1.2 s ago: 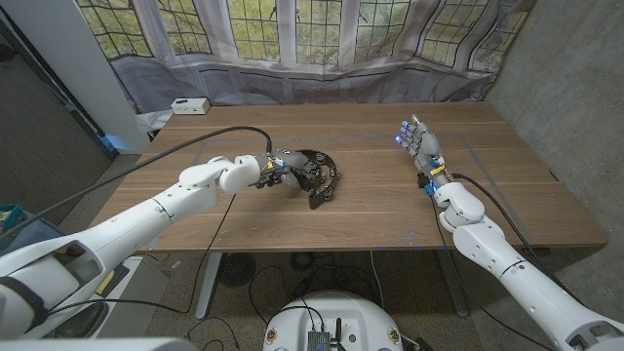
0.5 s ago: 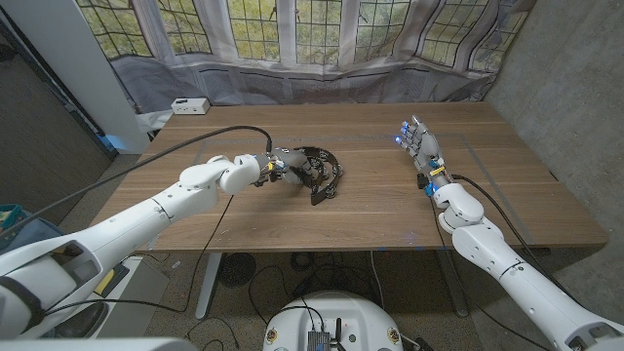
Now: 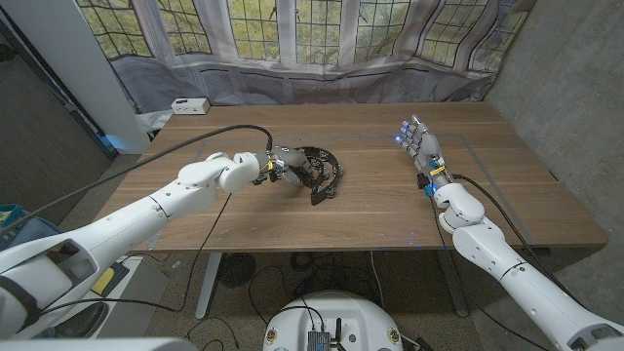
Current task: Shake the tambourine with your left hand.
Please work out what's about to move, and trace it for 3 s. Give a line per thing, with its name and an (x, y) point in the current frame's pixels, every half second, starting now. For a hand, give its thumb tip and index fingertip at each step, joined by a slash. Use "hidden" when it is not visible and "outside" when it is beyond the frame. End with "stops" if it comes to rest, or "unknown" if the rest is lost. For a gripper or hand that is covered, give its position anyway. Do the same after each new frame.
left robot hand: (302, 184)/(315, 180) (303, 178)/(321, 171) (308, 164)/(317, 155) (313, 150)/(313, 140) (308, 135)/(304, 125) (293, 118)/(291, 113) (282, 108)/(282, 106)

